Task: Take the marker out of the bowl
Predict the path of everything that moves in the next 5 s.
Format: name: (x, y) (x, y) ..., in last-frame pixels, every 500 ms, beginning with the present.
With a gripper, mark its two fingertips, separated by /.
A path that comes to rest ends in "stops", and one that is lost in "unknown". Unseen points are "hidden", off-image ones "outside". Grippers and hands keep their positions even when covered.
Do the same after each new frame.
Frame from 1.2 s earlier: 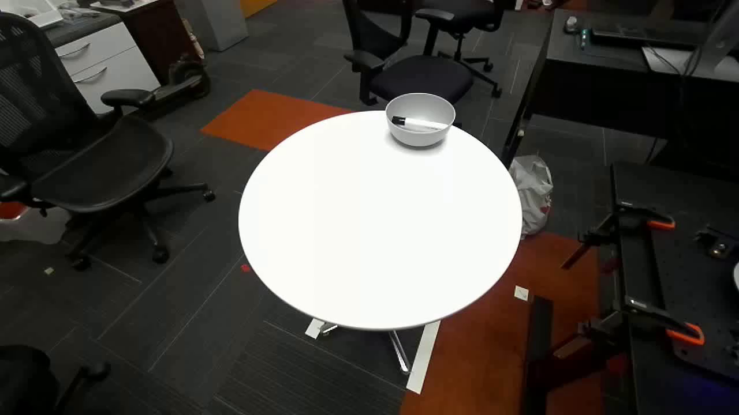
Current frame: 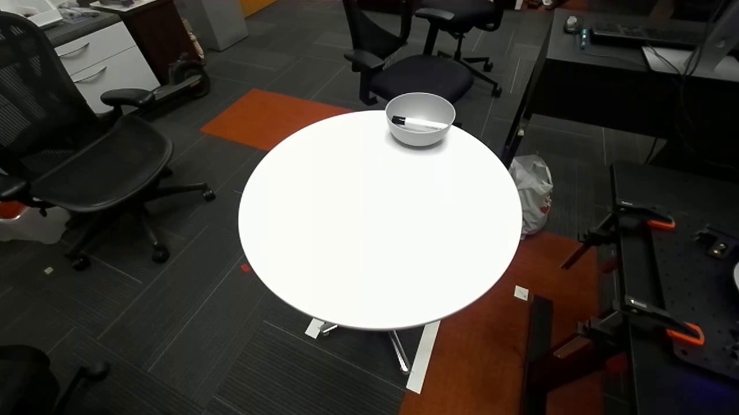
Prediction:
white marker with black cap: (420, 123) (420, 123) (420, 123) (420, 123) (420, 123) (420, 123) (420, 123) (420, 123) (419, 117) (415, 103) (413, 95)
gripper: outside (518, 8)/(524, 26) (472, 53)/(472, 75) (442, 79)/(440, 98) (430, 93)/(427, 111) (428, 108)/(425, 125) (426, 112)/(424, 128) (422, 118)/(421, 130) (421, 125)/(420, 129) (414, 96)/(414, 100) (408, 92)/(409, 96)

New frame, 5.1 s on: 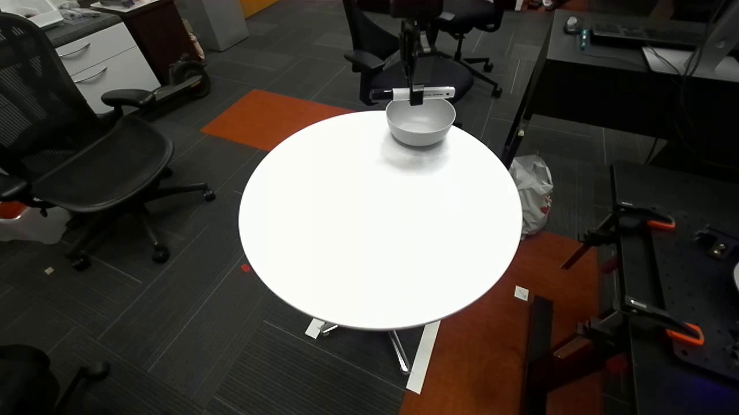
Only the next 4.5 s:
white marker with black cap: (412, 93) (447, 116) (463, 129) (461, 137) (454, 148) (443, 158) (442, 173) (440, 184) stops
gripper: (411, 99)/(414, 103) (455, 126)/(460, 131) (460, 132)/(463, 138) (462, 143)/(464, 147) (452, 147)/(454, 152) (442, 161)/(444, 166) (442, 177)/(444, 181) (436, 163)/(441, 178) (422, 105)/(431, 128) unknown

